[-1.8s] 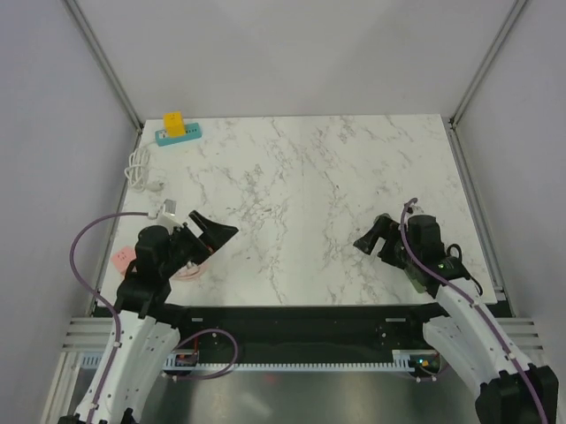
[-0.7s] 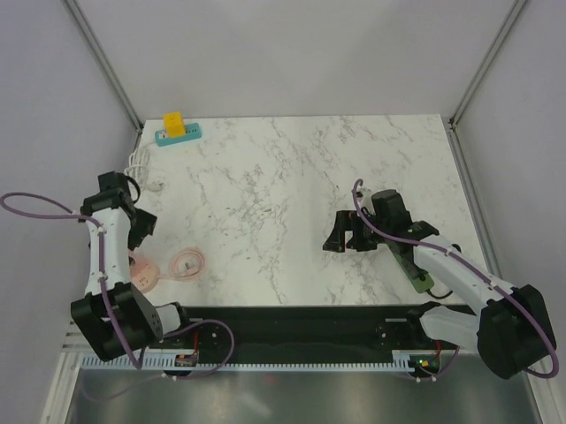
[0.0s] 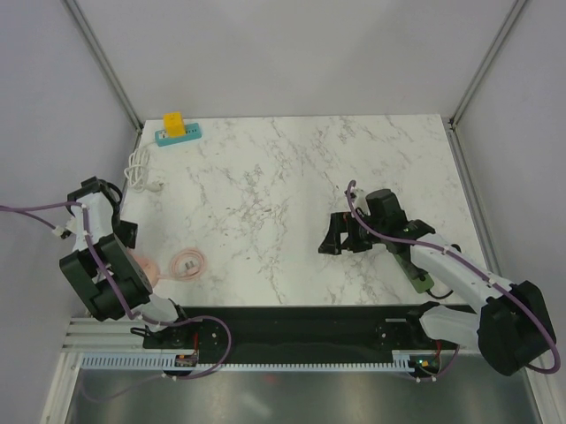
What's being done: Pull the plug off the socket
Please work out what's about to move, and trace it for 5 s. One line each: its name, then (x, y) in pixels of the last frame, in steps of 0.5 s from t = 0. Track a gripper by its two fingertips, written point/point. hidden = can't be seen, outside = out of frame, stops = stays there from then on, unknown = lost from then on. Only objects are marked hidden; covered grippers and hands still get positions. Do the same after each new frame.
pink cube plug: (125, 261) hidden hidden hidden hidden hidden (220, 238) (230, 237) (238, 235) stops
round pink socket: (141, 278) (141, 278) (141, 278) (141, 278) (141, 278) (147, 277) (195, 264) (238, 253) (246, 251) stops
coiled pink cord: (187, 264) (186, 264) (186, 264) (186, 264) (185, 264) (193, 262) (243, 251) (286, 244) (292, 245) stops
robot's left gripper: (120, 275)/(130, 249) (115, 277)/(126, 252) (117, 259)/(132, 232) (125, 251)/(142, 225) (127, 252)/(143, 226) (133, 245)/(152, 221) (146, 230)/(167, 210) (183, 226)/(198, 216) (211, 245)/(211, 245) (228, 247)/(228, 247) (231, 248)/(231, 248)
robot's right gripper: (319, 250)/(340, 247) (309, 255)/(329, 250) (262, 260)/(282, 249) (195, 274)/(211, 259) (183, 269)/(190, 262) (186, 266)/(192, 260) (240, 255)/(246, 250) (289, 249)/(296, 244) (261, 227)/(280, 216) (233, 243)/(255, 228) (231, 247)/(252, 230)

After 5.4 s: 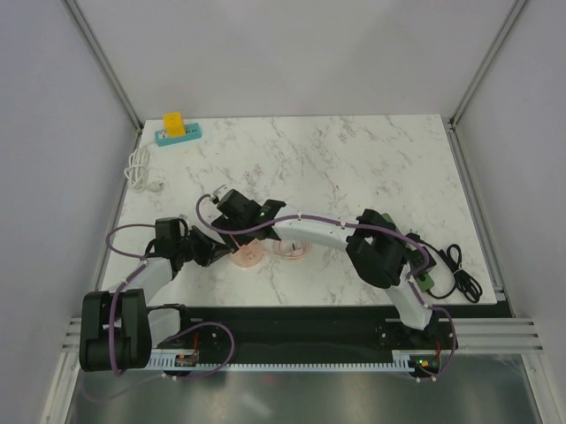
pink cube plug: (238, 235) hidden hidden hidden (249, 224) (247, 225) (245, 227) (249, 229) (254, 206) (272, 185) (294, 172)
round pink socket: (246, 251) (247, 251) (248, 251) (253, 249) (256, 242) (253, 243) (250, 247) (252, 249) (249, 249) (246, 250) (244, 252)
robot's left gripper: (230, 248)/(230, 248) (230, 248)/(230, 248) (230, 248)/(230, 248) (229, 258)/(229, 258) (225, 251)/(237, 236) (231, 253)/(242, 240) (237, 252)/(240, 248) (239, 253)/(242, 249) (236, 254)/(239, 249) (231, 257)/(237, 247) (219, 247)/(231, 233)
robot's right gripper: (231, 244)/(249, 230) (230, 242)/(247, 229) (231, 242)/(248, 229) (236, 239)/(254, 228) (243, 229)/(261, 219) (240, 231)/(257, 224) (239, 233)/(256, 226) (243, 234)/(260, 227) (250, 213)/(267, 206) (289, 178)/(304, 179) (291, 171)/(301, 177)

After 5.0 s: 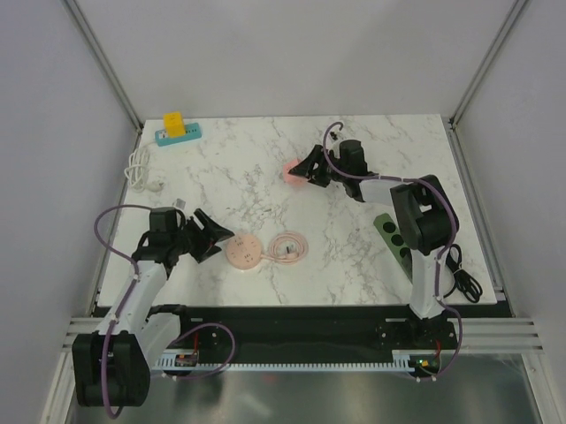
pink cube plug: (294, 172) (293, 171) (296, 170) (304, 171) (308, 170) (308, 170) (308, 170) (308, 170) (308, 170) (308, 170) hidden
round pink socket: (244, 252) (244, 252) (244, 252) (244, 252) (243, 252) (228, 252) (188, 248) stops
coiled pink cord: (288, 247) (288, 247) (288, 247) (288, 248) (285, 248) (265, 248) (225, 255) stops
robot's left gripper: (220, 248)/(232, 234) (219, 247)/(230, 236) (219, 246)/(229, 236) (219, 248)/(230, 236) (223, 242)/(234, 232) (221, 231)/(232, 223) (195, 223)/(209, 214) (182, 209)/(198, 197) (178, 177)/(201, 160) (179, 143)/(204, 134) (164, 128)/(188, 122)
robot's right gripper: (292, 172)/(302, 178) (289, 169)/(299, 175) (289, 167)/(306, 174) (322, 148)/(347, 151) (287, 256)/(308, 244) (262, 257)/(272, 248) (209, 261)/(214, 256) (221, 240)/(237, 231) (232, 190)/(252, 184) (241, 177)/(260, 171) (245, 167)/(263, 161)

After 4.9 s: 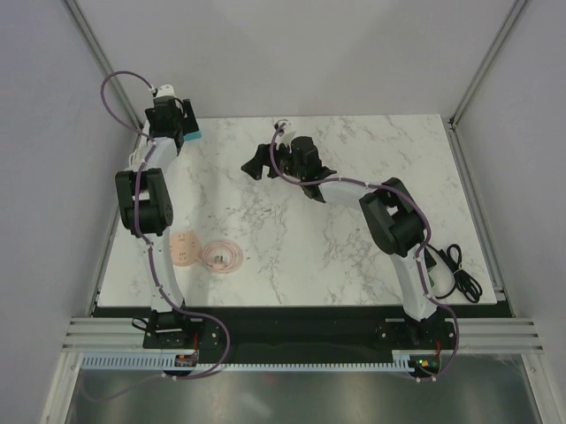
yellow cube plug: hidden (174, 124) (174, 124) hidden hidden hidden hidden (218, 183) (218, 184) hidden (217, 183)
blue power strip: (179, 134) (179, 134) (179, 134) (179, 134) (188, 147) (212, 179) (222, 194) stops
robot's left gripper: (166, 128)/(190, 122) (166, 122)/(189, 119) (163, 121)/(185, 117) (168, 129)/(183, 126) (168, 136)/(185, 133) (198, 174)/(216, 171) (209, 192)/(226, 188) (209, 194)/(233, 189) (209, 194)/(233, 192) (209, 193)/(229, 191) (205, 189)/(228, 185)
robot's right gripper: (243, 168)/(262, 162) (245, 163)/(263, 158) (246, 170)/(263, 166) (244, 168)/(261, 164) (242, 170)/(258, 166) (231, 179)/(246, 175) (246, 195)/(262, 190) (243, 193)/(259, 188) (237, 191)/(250, 187) stops

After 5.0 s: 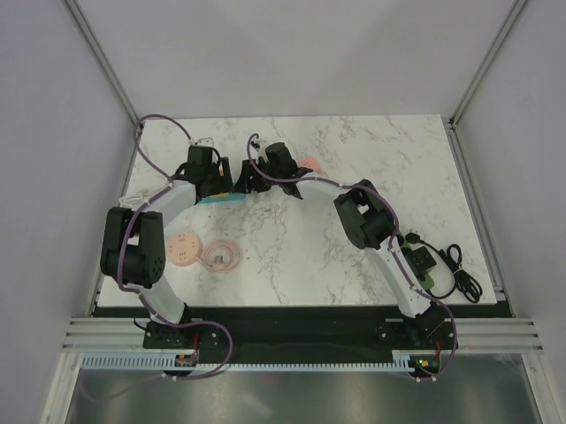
yellow cube plug: (218, 183) (213, 183) (214, 183) (215, 183) (216, 182) (224, 169) (214, 166) (219, 168) (278, 181) (299, 194) (300, 194)
robot's left gripper: (205, 189)/(228, 185) (206, 185)/(221, 181) (209, 186)/(226, 182) (208, 189)/(225, 185) (211, 189)/(228, 186) (223, 172)/(240, 171) (195, 173)/(213, 167) (205, 175)/(222, 169) (270, 187)/(283, 184) (294, 200)/(305, 194) (290, 198)/(308, 188)
robot's right gripper: (234, 191)/(246, 188) (234, 190)/(245, 188) (233, 189)/(245, 187) (232, 189)/(242, 187) (234, 188)/(244, 186) (233, 184)/(243, 183) (228, 189)/(241, 186) (237, 186)/(252, 183) (312, 166)/(333, 168) (354, 167)/(383, 170) (348, 204)/(377, 204)

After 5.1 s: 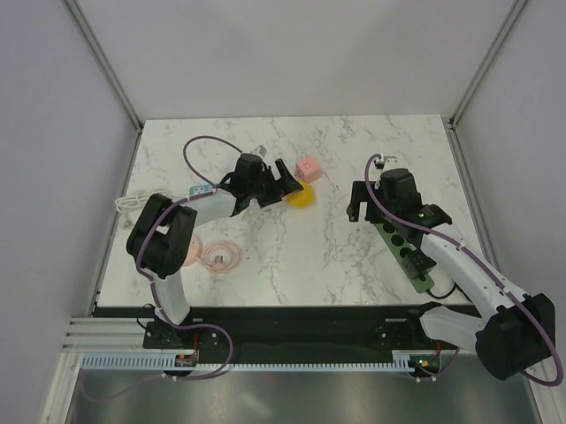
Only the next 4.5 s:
robot's left gripper: (282, 197)/(301, 188) (259, 184)/(283, 178) (284, 210)/(309, 212) (342, 203)/(360, 209) (347, 206)/(362, 218) (377, 214)/(378, 215) (399, 223)/(399, 223) (405, 242)/(405, 242) stops
robot's right gripper: (348, 210)/(377, 210) (353, 221)/(382, 223) (362, 227)/(392, 231) (390, 219)/(421, 232) (417, 226)/(445, 246) (409, 234)/(434, 255) (412, 238)/(435, 259) (414, 240)/(437, 262) stops

